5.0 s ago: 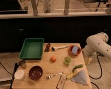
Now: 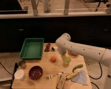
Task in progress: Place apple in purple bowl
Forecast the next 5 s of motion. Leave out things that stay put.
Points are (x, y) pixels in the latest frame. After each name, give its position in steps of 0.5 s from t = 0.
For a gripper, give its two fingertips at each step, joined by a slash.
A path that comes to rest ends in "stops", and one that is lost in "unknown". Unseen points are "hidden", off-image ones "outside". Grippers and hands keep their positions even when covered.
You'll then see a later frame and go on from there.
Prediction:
robot's right gripper: (64, 62)/(58, 52) (63, 61)/(57, 52) (62, 61)/(56, 52) (61, 61)/(55, 52) (60, 61)/(54, 52) (60, 60)/(54, 52) (59, 61)/(53, 52) (58, 61)/(53, 52) (58, 61)/(52, 52) (57, 61)/(52, 52) (57, 61)/(51, 53)

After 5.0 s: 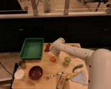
red apple: (53, 59) (53, 59) (53, 60) (54, 60) (54, 61) (54, 61) (54, 62) (54, 62) (55, 62) (55, 63) (55, 63)
robot's right gripper: (57, 61)/(51, 53) (57, 61)/(51, 53) (56, 61)/(51, 54) (55, 60)/(53, 56) (55, 57)/(54, 56) (56, 57)/(55, 56) (58, 60)/(55, 55) (59, 61)/(55, 56) (59, 63)/(54, 56) (59, 62)/(55, 59) (57, 64)/(56, 62)

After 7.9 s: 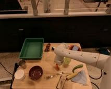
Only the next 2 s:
robot's right gripper: (61, 71)/(54, 64) (59, 71)/(55, 66) (61, 72)/(53, 63) (62, 72)/(54, 64) (60, 70)/(56, 66)

